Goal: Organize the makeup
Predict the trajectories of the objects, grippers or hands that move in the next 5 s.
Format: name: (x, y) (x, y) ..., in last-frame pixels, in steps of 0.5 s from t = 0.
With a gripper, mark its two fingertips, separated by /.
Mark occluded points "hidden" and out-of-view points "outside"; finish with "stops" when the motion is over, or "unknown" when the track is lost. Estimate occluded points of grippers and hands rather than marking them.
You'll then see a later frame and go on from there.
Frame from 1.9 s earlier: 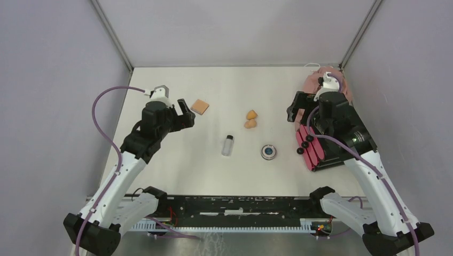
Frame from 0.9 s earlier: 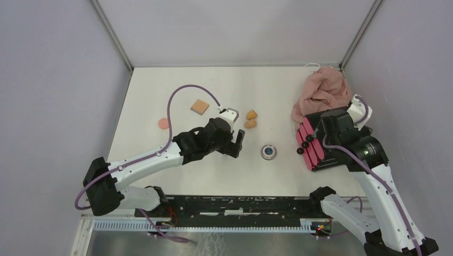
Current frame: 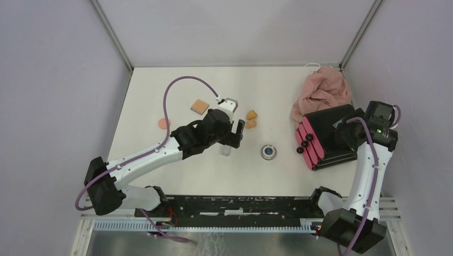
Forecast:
black drawer organizer: (330, 136) (319, 121) (317, 117) (319, 118) (323, 118) stops
pink cloth: (323, 94) (317, 85) stops
pink drawer with black knob: (328, 134) (315, 117) (313, 113) (314, 114) (319, 115) (319, 115) (319, 115) (319, 115) (319, 115) (314, 116) (308, 119)
pink drawer with black knob: (323, 141) (311, 124) (309, 120) (310, 121) (314, 121) stops
robot's left gripper: (222, 128)/(241, 136) (222, 131)/(241, 138) (215, 124)/(234, 128) (211, 121)/(230, 123) (221, 124)/(239, 127) (268, 121)/(282, 132) (289, 117)/(299, 128) (298, 116)/(306, 125) (300, 117)/(305, 123) (294, 121)/(298, 126) (287, 125)/(291, 130)
robot's right gripper: (336, 130)/(350, 149) (312, 120)/(328, 132) (286, 122)/(304, 128) (288, 123)/(308, 129) (298, 126)/(319, 135) (329, 108)/(348, 124) (332, 107)/(349, 124) (331, 109)/(349, 126) (330, 110)/(348, 127) (328, 112)/(345, 129) (325, 115)/(343, 131)

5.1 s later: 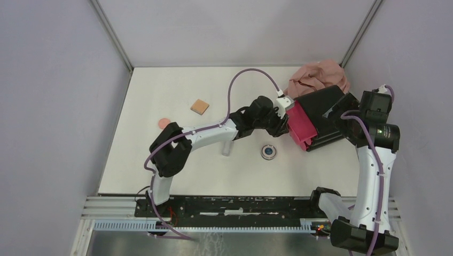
pink drawer with black knob: (306, 120) (300, 122) (297, 123) (295, 124) stops
small clear bottle with black cap: (227, 146) (227, 146) (227, 146) (227, 146) (227, 146) hidden hidden (270, 112) (281, 119) (293, 118) (294, 122)
robot's left gripper: (284, 127)/(288, 131) (278, 129)/(282, 134) (271, 127)/(282, 139) (257, 125)/(271, 138) (220, 133)/(238, 139) (219, 145)/(230, 148) (221, 146)/(229, 147) (248, 119)/(256, 121) (280, 124)/(287, 125) (290, 125)/(297, 126) (290, 127)/(297, 127)

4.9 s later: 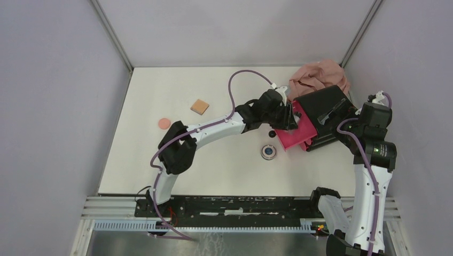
pink drawer with black knob: (292, 125) (292, 125) (292, 125) (292, 125) (292, 125) (292, 125) (293, 125) (298, 122) (306, 118) (315, 115) (320, 113)
small clear bottle with black cap: (294, 121) (295, 129) (289, 131) (287, 131) (287, 131) (287, 131) (288, 130) (293, 127) (300, 122) (307, 119) hidden
robot's left gripper: (290, 127)/(297, 127) (289, 126)/(299, 128) (285, 123)/(296, 125) (251, 135)/(263, 141) (257, 136)/(264, 147) (267, 134)/(272, 144) (271, 132)/(274, 138) (275, 127)/(278, 133) (282, 120)/(286, 126) (291, 119)/(294, 124) (301, 116)/(304, 120)

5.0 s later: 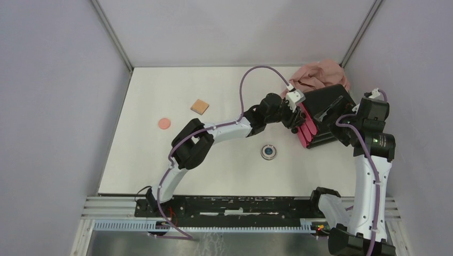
pink drawer with black knob: (316, 119) (316, 119) (316, 119) (316, 119) (316, 119) (316, 119) (316, 119) (316, 119) (315, 119) (307, 122) (301, 124)
robot's left gripper: (301, 116)/(305, 120) (299, 115)/(307, 125) (285, 120)/(289, 126) (295, 110)/(299, 115) (291, 111)/(296, 117) (287, 117)/(294, 128) (292, 124)/(299, 135) (297, 122)/(303, 131) (298, 124)/(302, 129) (288, 128)/(291, 133) (282, 131)/(286, 136)

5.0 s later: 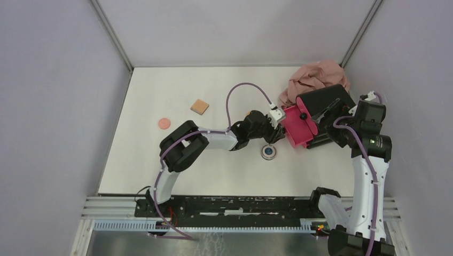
gourd-shaped orange makeup sponge: hidden hidden hidden hidden (251, 124) hidden (249, 126) (269, 120) (286, 122) stops
robot's left gripper: (282, 131)/(285, 136) (278, 133)/(281, 138) (270, 134)/(278, 145) (251, 121)/(265, 134) (234, 112)/(250, 118) (243, 124)/(253, 128) (245, 129)/(247, 130) (273, 117)/(275, 118) (276, 116)/(288, 123) (244, 101)/(257, 105) (249, 113)/(258, 115)

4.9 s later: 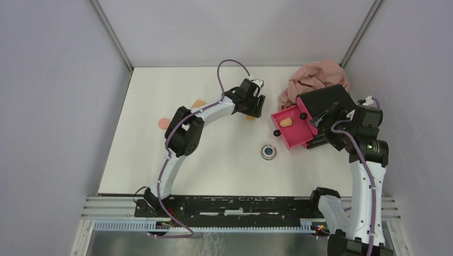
pink drawer with black knob: (295, 127) (295, 127) (295, 127) (295, 127) (295, 127) (295, 127) (295, 127) (295, 127) (296, 126) (298, 125) (307, 122)
gourd-shaped orange makeup sponge: (286, 122) (286, 122) (286, 122) hidden (286, 122) (286, 122) (286, 122) (286, 122) (286, 122) (288, 121) (296, 118)
teardrop orange makeup sponge: (251, 115) (251, 112) (290, 115) (289, 131) (290, 140) (290, 141) (290, 141) (290, 141) (290, 141) (292, 139) (303, 135)
robot's left gripper: (249, 111)/(260, 115) (252, 109)/(254, 110) (288, 111)/(290, 112) (288, 120)/(298, 125) (257, 110)/(268, 114) (252, 128)/(262, 135) (263, 127)/(272, 136) (265, 129)/(274, 139) (268, 132)/(276, 143) (276, 128)/(282, 136) (287, 122)/(293, 130)

